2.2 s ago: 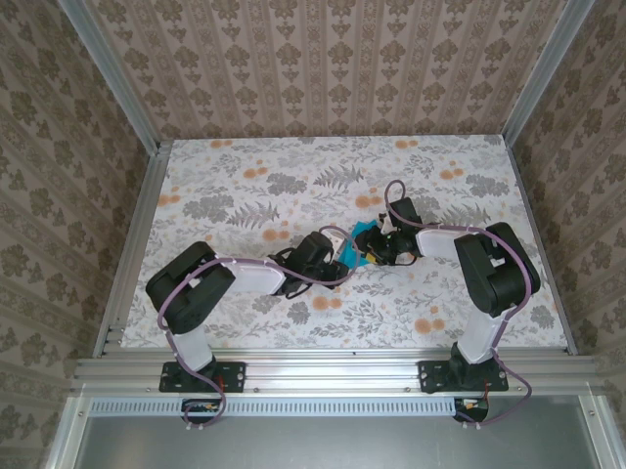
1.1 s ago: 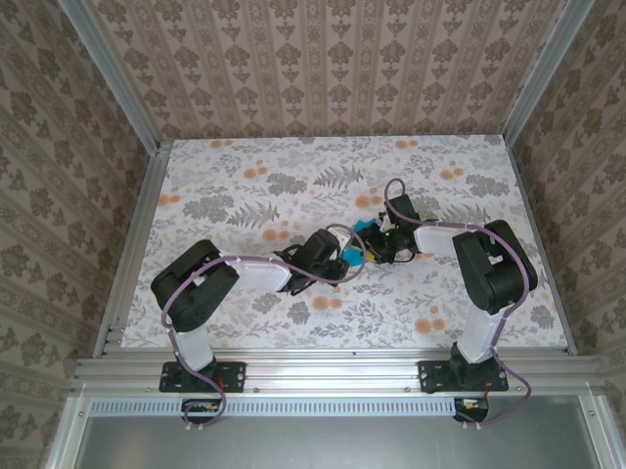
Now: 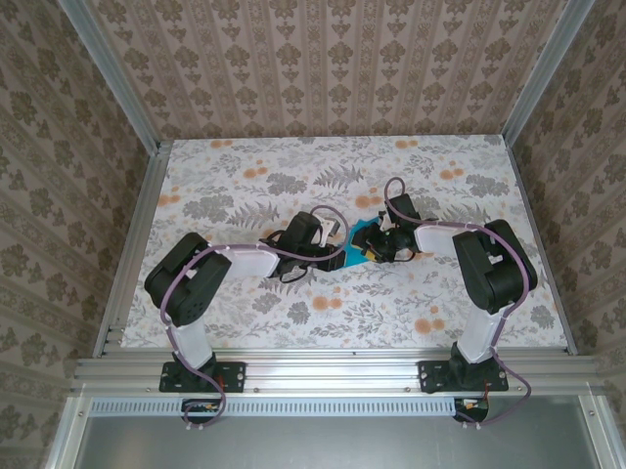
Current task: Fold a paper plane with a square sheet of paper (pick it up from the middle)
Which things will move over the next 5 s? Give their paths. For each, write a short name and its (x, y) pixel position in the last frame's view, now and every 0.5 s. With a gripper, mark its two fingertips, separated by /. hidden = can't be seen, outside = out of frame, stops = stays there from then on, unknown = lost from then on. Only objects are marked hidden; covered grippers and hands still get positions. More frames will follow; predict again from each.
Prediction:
robot's left gripper: (336, 256)/(343, 258) (333, 262)/(340, 265) (331, 262)/(337, 265) (329, 261)/(334, 264) (331, 264)/(333, 265) (331, 264)/(337, 267) (341, 252)/(348, 255) (347, 251)/(349, 252) (352, 254)/(354, 254) stops

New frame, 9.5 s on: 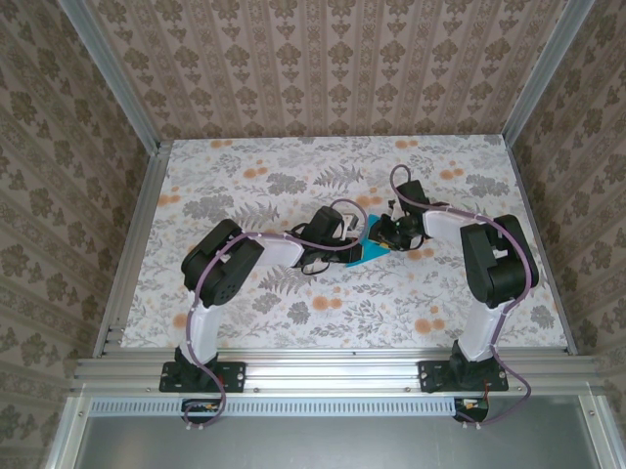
robot's left gripper: (360, 253)/(360, 253) (359, 253)/(359, 253) (359, 253)/(359, 253) (356, 251)/(360, 251) (352, 241)/(357, 240) (356, 241)/(359, 240) (359, 243)/(361, 243) (359, 243)/(361, 242) (362, 248)/(364, 248) (360, 252)/(362, 252) (359, 253)/(361, 253)

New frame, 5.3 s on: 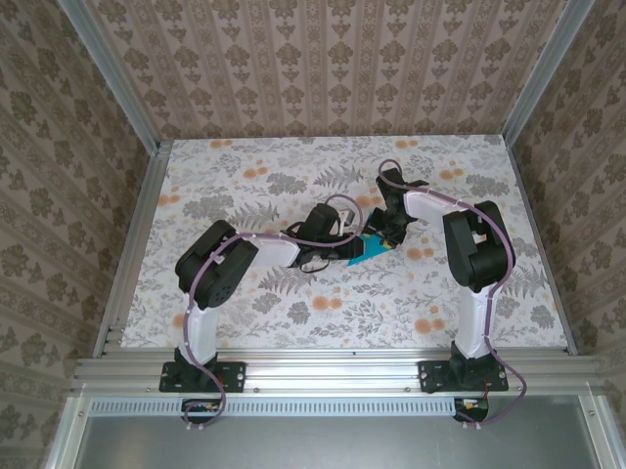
robot's right gripper: (368, 240)/(382, 247) (368, 239)/(382, 247) (368, 239)/(382, 247) (368, 239)/(382, 247) (368, 239)/(382, 248) (368, 239)/(382, 248) (368, 239)/(382, 248) (366, 234)/(380, 243) (363, 227)/(365, 228) (361, 242)/(361, 242) (362, 239)/(363, 240)

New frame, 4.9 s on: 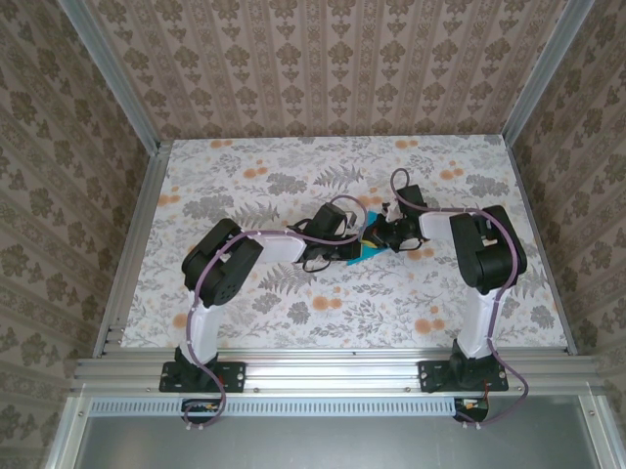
turquoise folded paper: (372, 238) (363, 241) (352, 247) (347, 250) (347, 250) (346, 249) (345, 248) (345, 249) (345, 249) (351, 241) (354, 234)
robot's left gripper: (357, 253)/(357, 253) (347, 262)/(347, 262) (338, 259)/(338, 259) (336, 269)/(336, 269) (335, 270)/(336, 270) (334, 268)/(334, 268) (330, 276)/(331, 276) (327, 272)/(328, 272) stops
robot's right gripper: (362, 240)/(362, 240) (361, 238)/(361, 238) (341, 250)/(341, 251) (340, 250)/(340, 251) (339, 251)/(340, 252) (340, 253)/(341, 254) (340, 254)/(341, 254) (339, 254)/(340, 254) (337, 253)/(338, 254) (347, 239)/(347, 240) (352, 229)/(352, 230)

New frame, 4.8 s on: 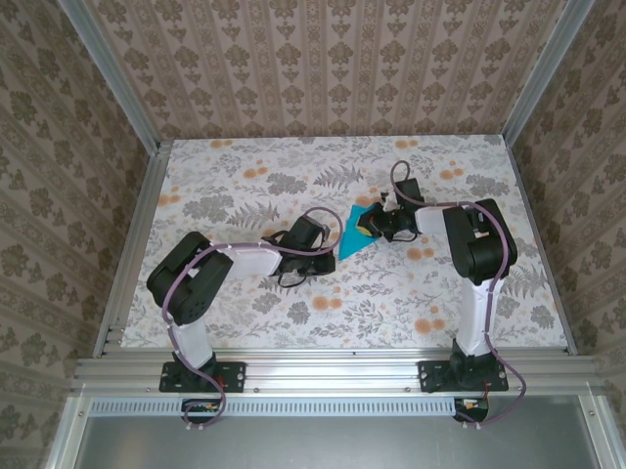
turquoise folded paper: (359, 230) (347, 242) (334, 254) (332, 255) stops
robot's left gripper: (331, 267)/(332, 267) (334, 257)/(335, 257) (329, 266)/(329, 266) (329, 265)/(330, 265) (325, 263)/(325, 263) (325, 263)/(325, 263) (325, 264)/(325, 264) (324, 266)/(325, 266) (310, 246)/(325, 243) (289, 262)/(307, 255) (282, 262)/(302, 254)
robot's right gripper: (355, 227)/(356, 228) (334, 248)/(335, 249) (330, 251)/(331, 252) (336, 251)/(338, 252) (336, 251)/(337, 251) (329, 243)/(331, 244) (336, 237)/(337, 238) (357, 214)/(358, 215) (353, 217)/(365, 224) (329, 248)/(341, 254) (321, 250)/(326, 253)

